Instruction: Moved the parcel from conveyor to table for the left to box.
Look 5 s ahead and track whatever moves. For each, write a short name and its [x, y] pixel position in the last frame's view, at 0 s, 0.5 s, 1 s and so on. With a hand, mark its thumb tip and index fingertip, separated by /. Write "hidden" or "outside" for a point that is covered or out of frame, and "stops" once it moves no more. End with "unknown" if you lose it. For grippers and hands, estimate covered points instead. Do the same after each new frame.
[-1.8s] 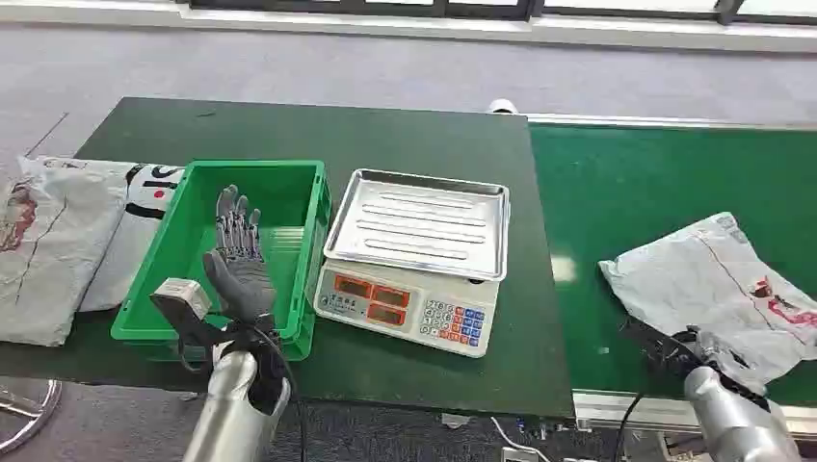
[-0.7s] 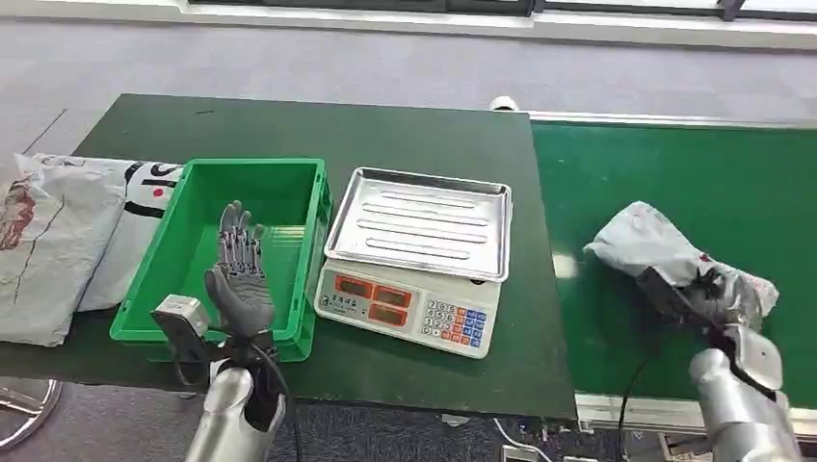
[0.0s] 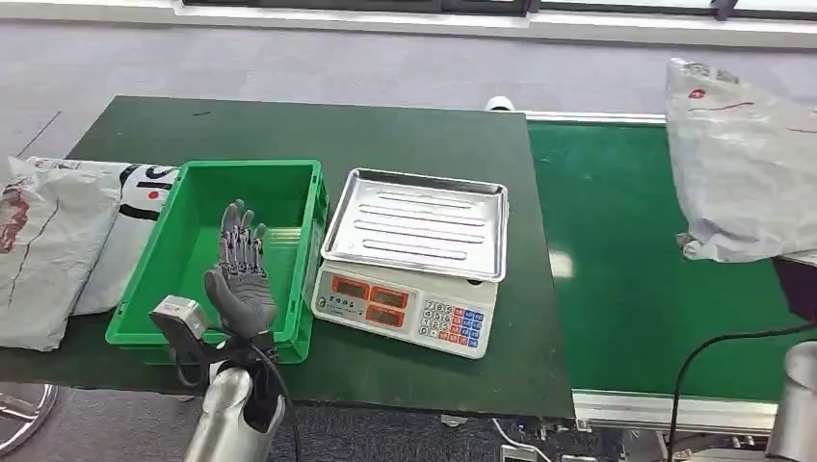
white parcel with black lettering: [753, 168] [557, 158] [431, 173] [394, 211] [390, 227] [395, 229] [421, 239] [428, 259] [435, 279] [437, 287] [437, 287]
left robot hand: [211, 272]/[239, 200] [227, 273]/[257, 203] [241, 267]/[273, 197] [253, 258]/[281, 187] [254, 247]/[270, 179] [255, 237]/[260, 172] [286, 226]/[305, 166] [351, 257]/[355, 185] [417, 288]/[405, 203] [451, 315]/[443, 228] [463, 339]/[472, 257]
right robot hand: [781, 235]/[800, 205] [603, 157]/[618, 133] [478, 148]/[488, 127] [432, 210]/[441, 175] [425, 246]/[444, 196] [434, 247]/[469, 187] [480, 232]/[536, 147] [496, 237]/[561, 140] [513, 241]/[586, 134] [530, 256]/[614, 140] [548, 280]/[644, 154]

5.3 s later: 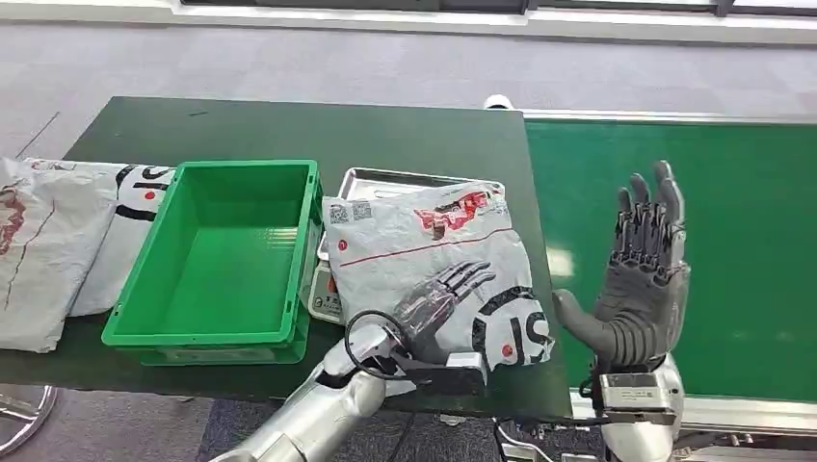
white parcel with black lettering: [437, 287] [437, 287] [437, 287] [435, 288] [433, 288] [431, 301] [428, 304] [402, 265] [337, 225] [297, 209] [235, 187]
pale grey parcel with red logo: hidden hidden hidden hidden [811, 249] [808, 257] [805, 264] [803, 273] [799, 282] [796, 289] [791, 295]
left robot hand: [471, 354]/[490, 274] [452, 308]/[455, 231] [442, 295]/[442, 221] [442, 310]/[448, 239] [442, 325]/[454, 258] [435, 311]/[442, 276] [431, 306]/[438, 274] [397, 267]/[402, 234] [327, 229]/[325, 195] [295, 211]/[291, 176] [237, 174]/[228, 140]
right robot hand: [559, 294]/[663, 162] [537, 280]/[645, 146] [522, 274]/[631, 135] [511, 263]/[615, 117] [499, 251]/[599, 100] [503, 248]/[609, 101] [502, 250]/[608, 105] [503, 253]/[613, 108] [506, 258]/[612, 114] [507, 258]/[612, 114] [502, 251]/[601, 105]

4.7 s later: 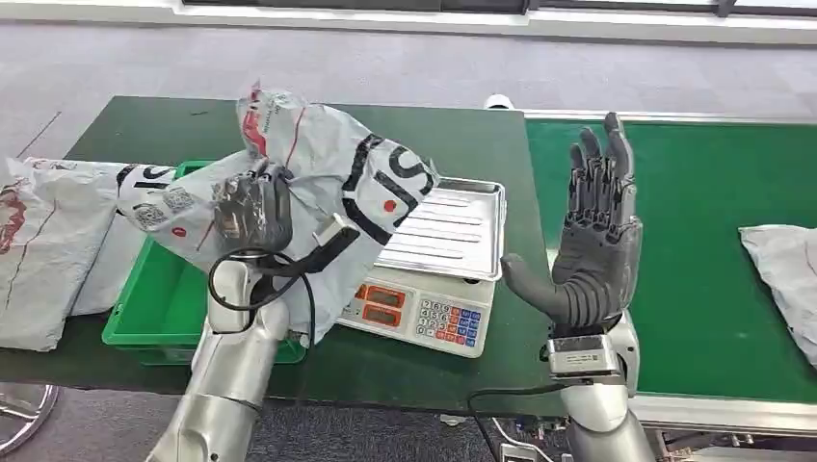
white parcel with black lettering: [283, 205] [203, 175] [149, 160] [194, 198] stops
pale grey parcel with red logo: [794, 292] [788, 297] [783, 300] [776, 302] [768, 302] [759, 302] [751, 303] [743, 304] [734, 304] [723, 304] [711, 304]
left robot hand: [286, 204]/[282, 170] [204, 155]/[192, 121] [145, 119]/[124, 84] [177, 148]/[140, 95] [184, 168]/[150, 134] [214, 220]/[219, 184] [233, 262]/[260, 205] [231, 273]/[260, 212] stops
right robot hand: [507, 257]/[611, 112] [498, 247]/[594, 100] [490, 239]/[580, 91] [488, 240]/[581, 95] [502, 253]/[599, 117] [537, 263]/[633, 139] [594, 274]/[653, 148] [657, 286]/[655, 151] [666, 287]/[655, 151] stops

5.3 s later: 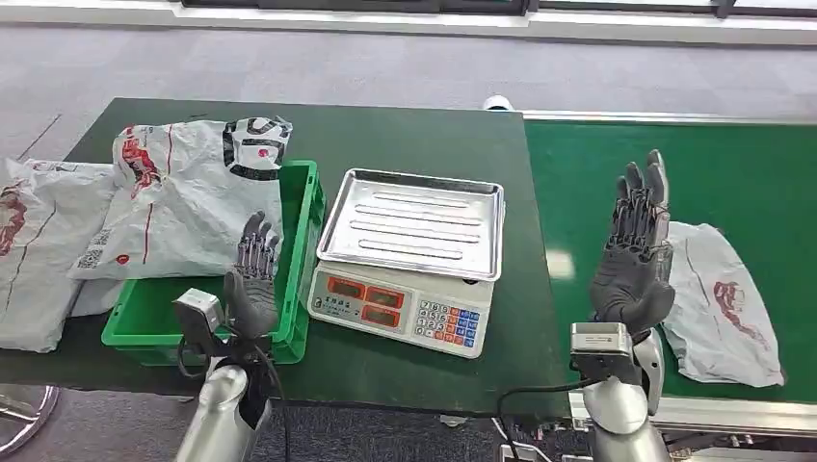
pale grey parcel with red logo: [705, 304] [693, 304] [680, 304] [669, 303] [657, 303] [646, 302] [635, 302] [623, 302] [613, 301] [610, 301] [607, 301]
left robot hand: [231, 273]/[260, 212] [264, 274]/[260, 212] [304, 278]/[260, 212] [306, 278]/[260, 212] [307, 278]/[260, 212] [309, 278]/[260, 212] [309, 278]/[260, 212] [309, 278]/[260, 212] [305, 278]/[253, 211] [286, 276]/[217, 205] [267, 274]/[181, 200]
right robot hand: [668, 287]/[655, 151] [603, 276]/[655, 151] [554, 263]/[655, 151] [552, 262]/[654, 151] [550, 260]/[654, 151] [548, 259]/[654, 151] [548, 259]/[654, 151] [548, 259]/[654, 151] [561, 258]/[664, 157] [628, 254]/[718, 189] [696, 251]/[772, 221]

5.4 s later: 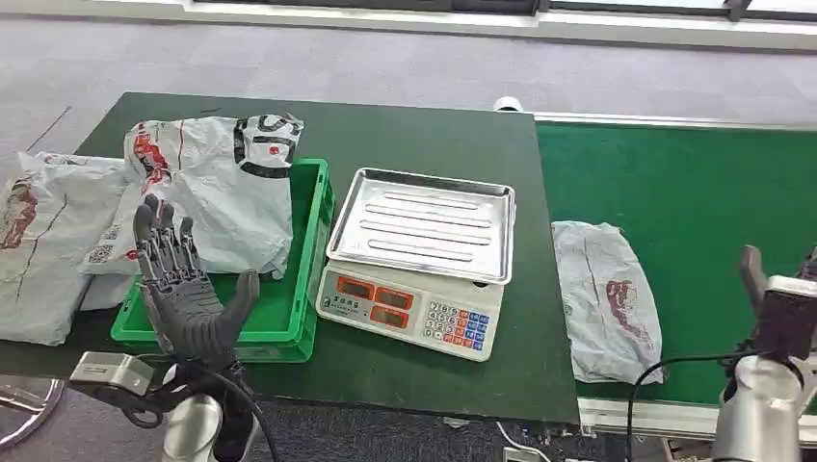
left robot hand: [251, 273]/[152, 195] [251, 275]/[152, 196] [252, 277]/[153, 197] [255, 277]/[156, 198] [253, 278]/[155, 199] [249, 283]/[150, 205] [246, 286]/[146, 208] [253, 285]/[155, 205] [260, 283]/[163, 202] stops
right robot hand: [749, 248]/[815, 246] [710, 263]/[760, 243] [678, 283]/[715, 249] [679, 319]/[713, 294] [665, 322]/[692, 292] [630, 301]/[659, 253] [608, 288]/[636, 239] [595, 305]/[621, 265] [582, 322]/[606, 291] [587, 320]/[609, 298] [590, 320]/[610, 302]

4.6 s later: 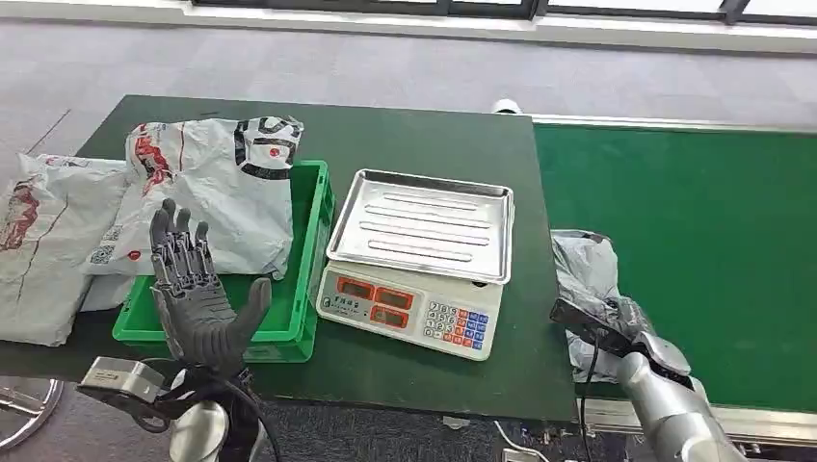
pale grey parcel with red logo: [594, 305] [599, 284] [637, 206] [710, 147] [692, 104] [541, 129] [451, 156] [429, 183] [413, 207] [411, 217] [411, 217]
small folded white parcel: hidden hidden hidden hidden [813, 268] [811, 269] [809, 270] [806, 271] [802, 272] [797, 273] [793, 274]
left robot hand: [264, 280]/[168, 199] [262, 282]/[165, 201] [255, 287]/[157, 206] [258, 286]/[160, 205] [266, 284]/[173, 201] [257, 283]/[180, 198] [249, 284]/[191, 199] [241, 289]/[205, 205] [228, 292]/[212, 208] [209, 290]/[196, 206] [204, 292]/[181, 211]
right robot hand: [588, 319]/[610, 300] [596, 302]/[618, 286] [633, 247]/[667, 234] [691, 214]/[741, 201] [677, 145]/[724, 136] [542, 161]/[575, 145] [463, 172]/[486, 146] [449, 177]/[467, 136] [435, 188]/[453, 136] [419, 209]/[450, 154] [411, 213]/[443, 144]

